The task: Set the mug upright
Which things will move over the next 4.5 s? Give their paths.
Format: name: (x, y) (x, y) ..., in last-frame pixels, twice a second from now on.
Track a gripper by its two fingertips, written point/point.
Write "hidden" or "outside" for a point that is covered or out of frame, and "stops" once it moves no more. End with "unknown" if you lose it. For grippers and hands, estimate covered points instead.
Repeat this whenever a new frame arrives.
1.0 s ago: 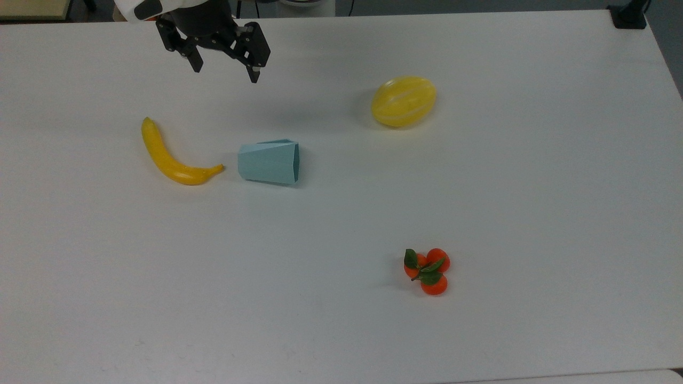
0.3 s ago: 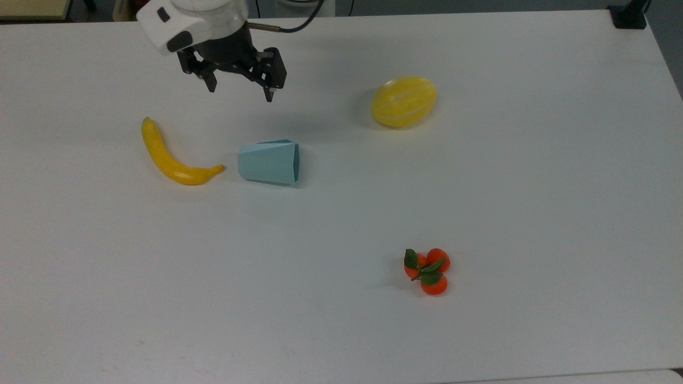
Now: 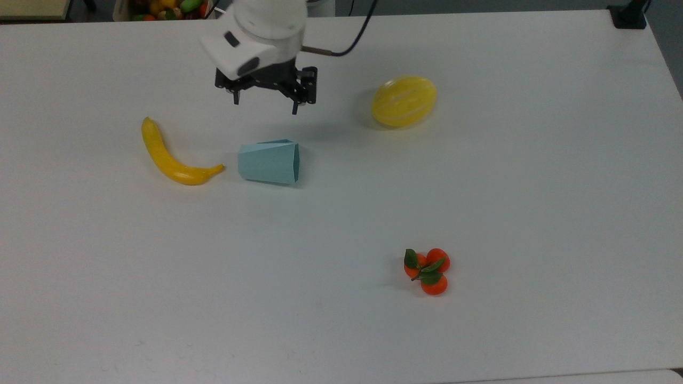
light blue faceted mug: (269, 162) (269, 162) (265, 162) (261, 161) (259, 161) (268, 165) (288, 168) (296, 185) (282, 182) (282, 182)
gripper: (238, 100)/(291, 109) (256, 124)/(302, 136) (253, 136)/(293, 149) (253, 142)/(282, 151) (252, 156)/(275, 163) (256, 159)/(262, 161) (267, 165)/(271, 166) (273, 189)/(280, 191) (242, 171)/(282, 186) (217, 125)/(266, 139)

